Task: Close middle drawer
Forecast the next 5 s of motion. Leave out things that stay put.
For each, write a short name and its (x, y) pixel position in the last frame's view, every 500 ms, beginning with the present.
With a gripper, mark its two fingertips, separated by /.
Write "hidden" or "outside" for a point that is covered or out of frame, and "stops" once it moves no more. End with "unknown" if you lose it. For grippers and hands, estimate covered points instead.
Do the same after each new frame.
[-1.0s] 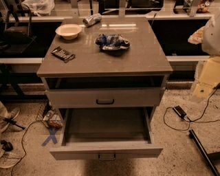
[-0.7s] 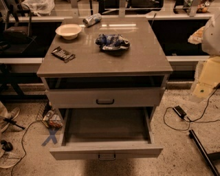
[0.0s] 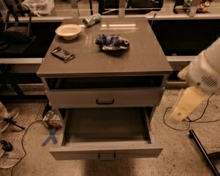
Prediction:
gray drawer with black handle: (107, 135) (107, 135) (107, 135) (107, 135) (107, 135) (107, 134) (107, 132) (107, 129) (107, 123) (107, 121) (107, 118)
robot gripper: (175, 123)/(170, 119) (144, 145)/(141, 142) (133, 154)/(130, 150) (137, 158)/(135, 154) (142, 162)/(140, 158) (143, 162)/(142, 159) (140, 156)/(138, 152) (136, 150)/(135, 146) (133, 144)/(132, 141) (129, 135)/(128, 131) (124, 125)/(124, 122)

